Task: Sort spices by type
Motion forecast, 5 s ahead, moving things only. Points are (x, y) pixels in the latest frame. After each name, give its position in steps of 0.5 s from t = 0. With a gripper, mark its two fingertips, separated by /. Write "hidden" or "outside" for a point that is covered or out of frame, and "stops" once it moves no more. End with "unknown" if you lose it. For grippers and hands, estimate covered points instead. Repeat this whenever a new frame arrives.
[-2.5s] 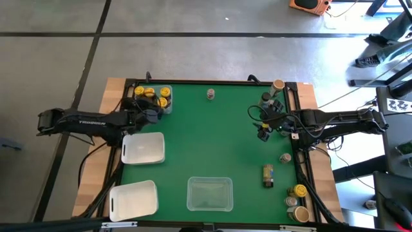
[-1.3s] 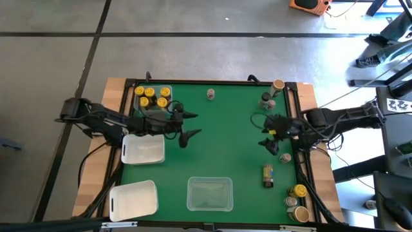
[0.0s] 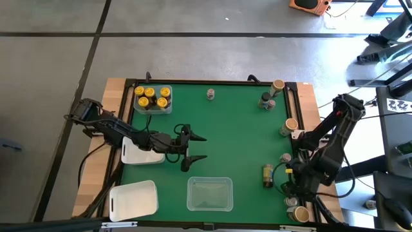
small pinkish spice shaker: (290, 202) (290, 202) hidden hidden hidden (282, 208) stops
robot's left gripper: (207, 141)/(207, 156) (207, 140)/(207, 155) (207, 139)/(207, 154) (206, 137)/(208, 153) (206, 137)/(208, 152) (206, 138)/(207, 153) (202, 130)/(206, 143) (202, 132)/(206, 145) stops
robot's right gripper: (292, 193)/(302, 189) (294, 195)/(309, 188) (293, 194)/(307, 187) (293, 198)/(303, 192) (294, 196)/(302, 190) (273, 169)/(279, 161) (247, 143)/(251, 134) (235, 136)/(238, 127) (232, 135)/(234, 126) (230, 136)/(233, 126) (235, 138)/(239, 124)

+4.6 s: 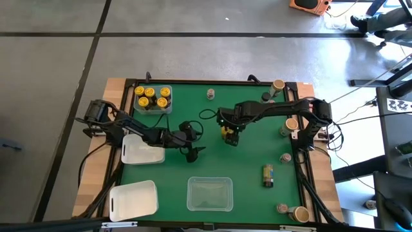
yellow-lidded spice jar: (226, 131) (226, 131) (225, 131) (225, 131) (225, 131) (222, 127) (205, 122) (181, 115) (161, 107) (154, 105) (151, 102)
robot's left gripper: (202, 135)/(205, 147) (206, 132)/(209, 144) (220, 124)/(222, 137) (229, 122)/(231, 135) (229, 122)/(231, 134) (229, 124)/(230, 132) (210, 117)/(212, 126) (182, 111)/(186, 119) (160, 102)/(166, 107) (152, 101)/(160, 106) (149, 97)/(157, 101)
robot's right gripper: (230, 137)/(233, 126) (238, 139)/(242, 125) (241, 140)/(245, 129) (239, 138)/(244, 126) (239, 137)/(243, 125) (239, 136)/(243, 124) (239, 136)/(243, 124) (235, 128)/(240, 115) (235, 121)/(240, 108) stops

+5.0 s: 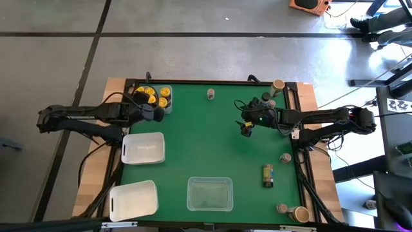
robot's left gripper: (149, 97)/(157, 101) (151, 95)/(159, 99) (150, 96)/(158, 99) (149, 98)/(157, 101) (149, 98)/(157, 102) (149, 95)/(161, 99) (158, 91)/(169, 97) (178, 93)/(186, 102) (199, 91)/(207, 100) (204, 83)/(213, 90) (206, 84)/(215, 91)
robot's right gripper: (235, 121)/(240, 108) (235, 121)/(240, 108) (235, 120)/(240, 108) (235, 120)/(240, 108) (235, 120)/(240, 108) (235, 121)/(240, 108) (233, 122)/(238, 110) (229, 121)/(234, 108) (226, 123)/(230, 110) stops

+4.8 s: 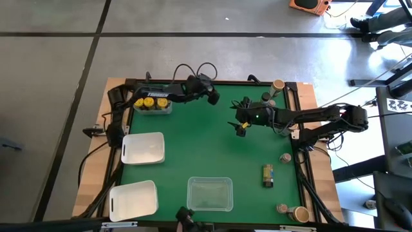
small pinkish spice shaker: hidden (210, 94) (210, 94) (210, 94) (211, 94) (215, 96) (201, 109) (186, 122) (160, 136) hidden hidden
robot's left gripper: (206, 83)/(216, 90) (206, 86)/(215, 92) (208, 86)/(216, 92) (208, 89)/(214, 93) (209, 90)/(214, 94) (215, 91)/(219, 96) (204, 101)/(208, 108) (185, 117)/(190, 123) (160, 133)/(164, 139) (147, 136)/(151, 142) (144, 138)/(148, 143)

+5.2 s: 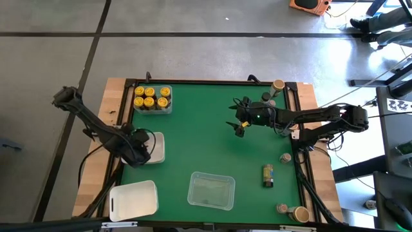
robot's left gripper: (144, 139)/(147, 146) (143, 141)/(147, 149) (143, 142)/(148, 151) (167, 136)/(171, 146) (189, 127)/(193, 137) (195, 130)/(197, 140) (194, 127)/(196, 137) stops
robot's right gripper: (225, 121)/(229, 108) (225, 121)/(229, 108) (225, 121)/(229, 108) (226, 122)/(230, 109) (243, 131)/(248, 118) (260, 121)/(270, 111) (266, 108)/(276, 98) (268, 108)/(277, 99) (267, 108)/(276, 98) (264, 110)/(273, 101) (265, 111)/(272, 105)

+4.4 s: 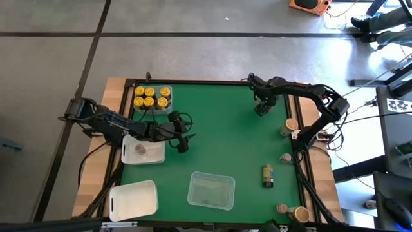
small pinkish spice shaker: hidden hidden hidden hidden (230, 133) (223, 134) (219, 135) stops
robot's left gripper: (193, 124)/(196, 134) (193, 124)/(195, 134) (192, 124)/(195, 134) (193, 124)/(195, 134) (193, 124)/(196, 134) (193, 124)/(196, 134) (193, 124)/(196, 134) (194, 124)/(196, 134) (199, 119)/(204, 131) (216, 126)/(220, 140) (219, 127)/(223, 139)
robot's right gripper: (264, 110)/(273, 101) (265, 111)/(273, 104) (267, 111)/(272, 106) (265, 115)/(269, 110) (240, 132)/(242, 126) (222, 136)/(224, 129) (222, 138)/(223, 131) (228, 141)/(231, 128) (236, 141)/(240, 128) (234, 141)/(238, 128) (233, 141)/(236, 128)

